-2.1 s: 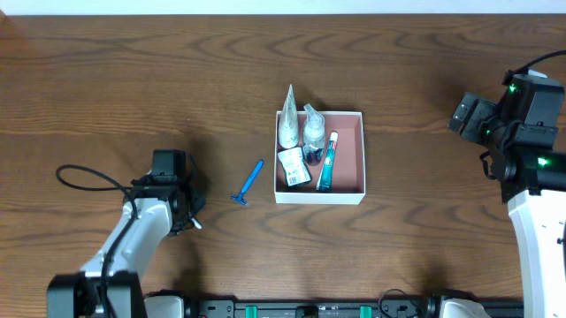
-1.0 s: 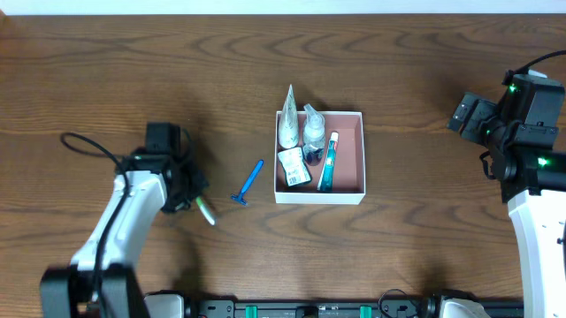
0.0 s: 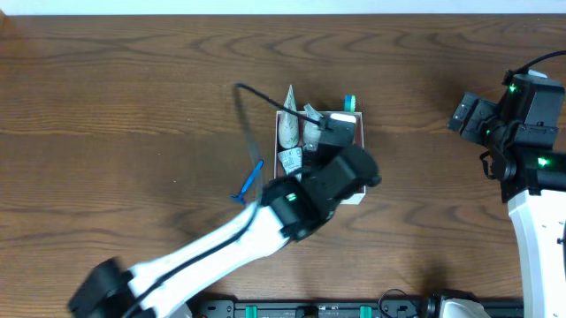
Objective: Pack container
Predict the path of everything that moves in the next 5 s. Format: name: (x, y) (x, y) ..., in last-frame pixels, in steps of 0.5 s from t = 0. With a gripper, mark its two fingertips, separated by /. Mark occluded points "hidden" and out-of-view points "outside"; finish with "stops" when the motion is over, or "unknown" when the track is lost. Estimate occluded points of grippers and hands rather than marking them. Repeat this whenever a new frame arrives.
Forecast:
green and white toothbrush: (347, 137) (346, 138) (346, 139) (344, 146) (341, 158) stops
left gripper: (341, 144)/(350, 146) (341, 145)/(350, 147) (341, 147)/(349, 149) (323, 152)/(336, 155) (294, 159)/(314, 166) (252, 160)/(273, 165) (222, 163)/(242, 166) (233, 176)/(252, 181) (238, 178)/(255, 185) stops

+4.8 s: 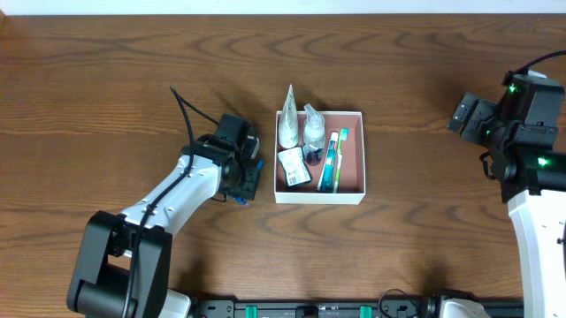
blue disposable razor: (249, 183) (249, 183) (249, 180) hidden (291, 108) hidden hidden hidden (347, 169) stops
left gripper: (239, 178)/(256, 184) (241, 179)/(254, 185) (245, 179)/(252, 182) (241, 157)/(249, 159) (279, 123)/(286, 125) (335, 141)/(341, 144) (346, 157)/(353, 159) (341, 159)/(358, 163) (314, 153)/(335, 160) (168, 187)/(236, 203) (163, 212)/(229, 226)

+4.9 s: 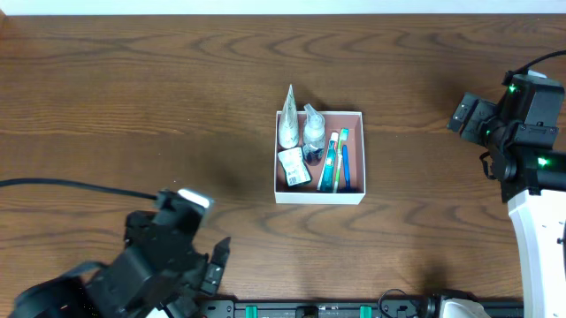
left gripper: (162, 221)/(229, 238) (168, 177)/(227, 182) (157, 170)/(207, 169) (150, 178)/(199, 172) stops
right gripper: (462, 112)/(512, 133) (462, 112)/(512, 133) (462, 112)/(512, 133) (462, 112)/(512, 133) (462, 112)/(512, 133) (462, 112)/(512, 133) (475, 121)/(531, 135) (482, 133)/(541, 141) (451, 150)/(505, 160) (430, 167)/(483, 172) (414, 174)/(466, 176)

